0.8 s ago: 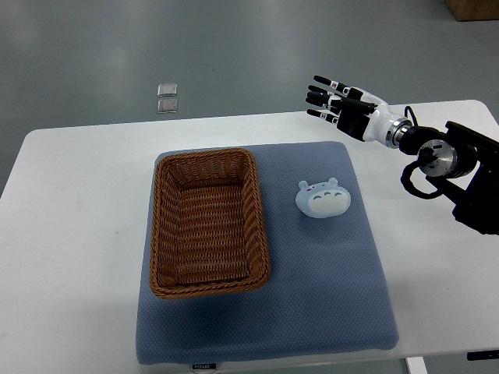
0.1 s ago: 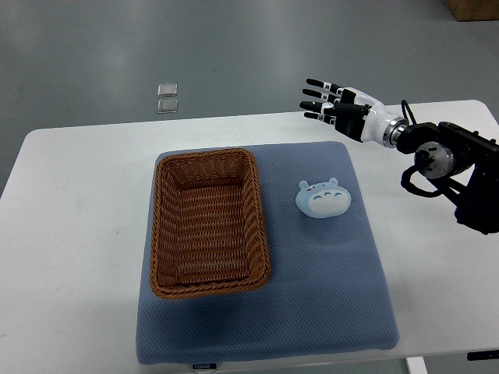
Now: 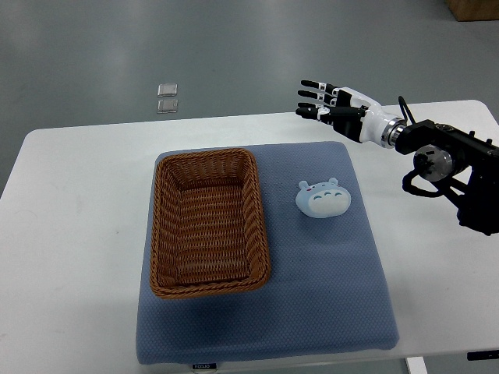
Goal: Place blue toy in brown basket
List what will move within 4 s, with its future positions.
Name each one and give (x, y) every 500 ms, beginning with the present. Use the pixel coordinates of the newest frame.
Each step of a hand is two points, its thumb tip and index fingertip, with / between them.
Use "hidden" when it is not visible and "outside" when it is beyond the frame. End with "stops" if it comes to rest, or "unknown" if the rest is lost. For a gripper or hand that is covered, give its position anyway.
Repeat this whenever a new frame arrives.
light blue plush toy: (323, 199) (323, 199) (323, 199) (322, 198) (316, 178) (248, 173) (200, 200) (200, 222) (204, 231)
black and white robot hand: (296, 111)/(302, 83) (314, 174)/(289, 127) (328, 210)/(291, 168) (323, 210)/(296, 182) (313, 184)/(297, 165) (244, 174)/(231, 156) (206, 205)/(178, 167) (237, 195)/(213, 153) (283, 145)/(280, 118)

